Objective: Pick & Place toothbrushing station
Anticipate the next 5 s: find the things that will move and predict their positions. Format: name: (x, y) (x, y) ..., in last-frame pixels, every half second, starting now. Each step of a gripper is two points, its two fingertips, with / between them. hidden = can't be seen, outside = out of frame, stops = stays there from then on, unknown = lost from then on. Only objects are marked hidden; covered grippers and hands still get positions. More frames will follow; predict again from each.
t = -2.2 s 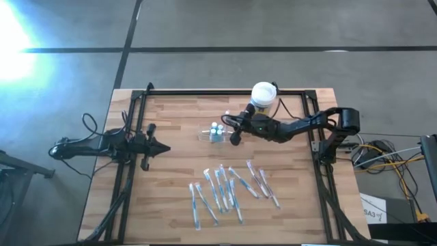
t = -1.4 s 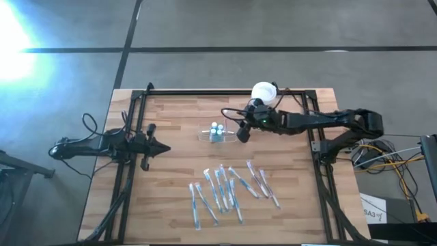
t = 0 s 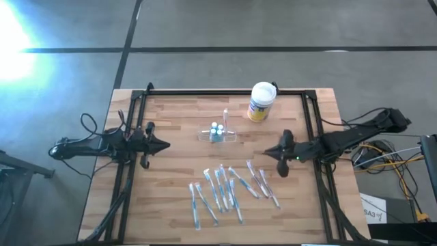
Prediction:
pink wrapped toothbrush: (257, 179) (257, 179) (257, 179) (257, 179) (257, 177) (256, 174) (255, 172) (239, 158) (231, 139) (230, 126) (228, 124)
robot's right gripper: (264, 154)/(265, 153) (255, 168)/(257, 164) (251, 173)/(255, 165) (251, 173)/(256, 166) (251, 172)/(256, 165) (251, 172)/(253, 168) (246, 164)/(246, 164) (233, 155)/(233, 155) (237, 128)/(237, 128) (230, 118)/(230, 118) (228, 118)/(228, 118)

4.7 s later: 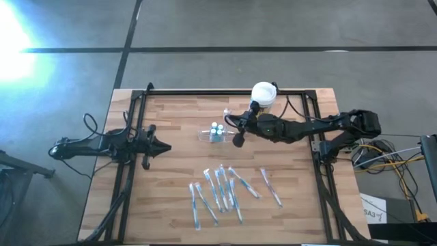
blue wrapped toothbrush: (244, 183) (244, 183) (244, 183) (244, 183) (244, 183) (244, 183) (244, 183) (244, 183) (246, 179) (240, 163) (227, 141)
robot's right gripper: (228, 117)/(228, 117) (229, 120)/(229, 120) (228, 124)/(228, 124) (232, 124)/(233, 122) (242, 124)/(246, 118) (248, 155)/(250, 149) (245, 181)/(248, 175) (241, 187)/(244, 180) (243, 180)/(244, 179) (238, 164)/(238, 163) (222, 138)/(222, 137)

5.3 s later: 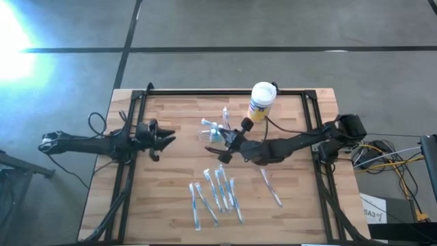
blue wrapped toothbrush: (220, 128) (209, 132) (199, 133) (199, 132) (199, 131) (199, 130) (197, 129) (187, 131) (176, 134) (171, 139) (168, 141)
robot's left gripper: (177, 133)/(178, 139) (182, 135)/(182, 142) (192, 131)/(193, 138) (200, 128)/(201, 135) (200, 123)/(202, 130) (202, 127)/(203, 128) (197, 123)/(197, 124) (186, 125)/(187, 126) (175, 130)/(176, 131) (173, 137)/(173, 138) (173, 140)/(173, 141)
robot's right gripper: (219, 130)/(219, 129) (208, 133)/(208, 133) (199, 133)/(200, 132) (200, 132)/(200, 132) (202, 131)/(203, 131) (202, 132)/(203, 131) (207, 145)/(209, 140) (210, 163)/(210, 158) (212, 176)/(211, 172) (237, 178)/(236, 175) (240, 152)/(240, 149)

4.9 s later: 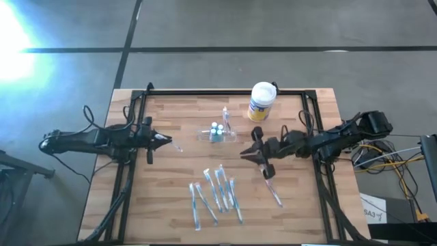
blue wrapped toothbrush: (169, 142) (167, 137) (177, 127) (186, 124) (190, 123) (195, 124) (201, 126) (202, 127) (201, 128) (199, 127) (197, 126)
robot's left gripper: (173, 140)/(173, 141) (171, 134)/(171, 135) (176, 121)/(176, 123) (195, 121)/(195, 122) (193, 122)/(193, 123) (199, 115)/(199, 116) (205, 119)/(205, 120) (207, 121)/(207, 122) (206, 118)/(206, 122) (206, 114)/(205, 123) (200, 103)/(200, 115)
robot's right gripper: (241, 157)/(240, 154) (240, 141)/(239, 139) (240, 146)/(240, 144) (241, 150)/(240, 147) (241, 149)/(241, 147) (240, 145)/(240, 143) stops

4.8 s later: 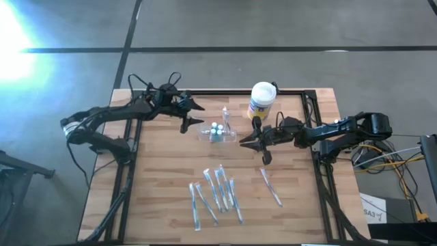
robot's left gripper: (205, 108)/(204, 119) (201, 105)/(200, 116) (201, 97)/(201, 109) (179, 108)/(179, 115) (173, 129)/(173, 129) (169, 133)/(169, 133) stops
robot's right gripper: (240, 145)/(239, 142) (240, 144)/(239, 142) (240, 144)/(239, 142) (239, 145)/(239, 143) (241, 144)/(240, 142) (244, 140)/(244, 138) (245, 155)/(245, 153) (252, 174)/(252, 172) (253, 188)/(253, 186) (241, 199)/(242, 196) (233, 210)/(239, 201)

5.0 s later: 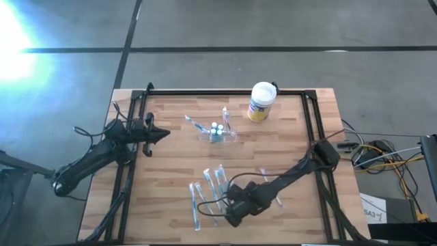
blue wrapped toothbrush: (236, 201) (236, 201) (231, 204) (224, 186) (216, 167) (208, 149) (205, 143) (203, 140) stops
blue wrapped toothbrush: (214, 191) (214, 191) (203, 198) stops
blue wrapped toothbrush: (222, 191) (222, 191) (211, 198) stops
blue wrapped toothbrush: (227, 186) (227, 186) (215, 193) stops
robot's left gripper: (170, 133)/(170, 134) (170, 134)/(170, 134) (170, 134)/(170, 134) (170, 134)/(170, 134) (169, 133)/(169, 134) (170, 132)/(170, 133) (171, 135)/(170, 140) (177, 132)/(175, 141) (189, 129)/(188, 138) (199, 129)/(198, 139) (202, 131)/(202, 136)
robot's right gripper: (233, 210)/(239, 201) (237, 209)/(240, 203) (240, 204)/(240, 203) (228, 183)/(228, 182) (203, 168)/(203, 167) (205, 149)/(205, 148) (200, 142)/(201, 141) (200, 138)/(200, 137) stops

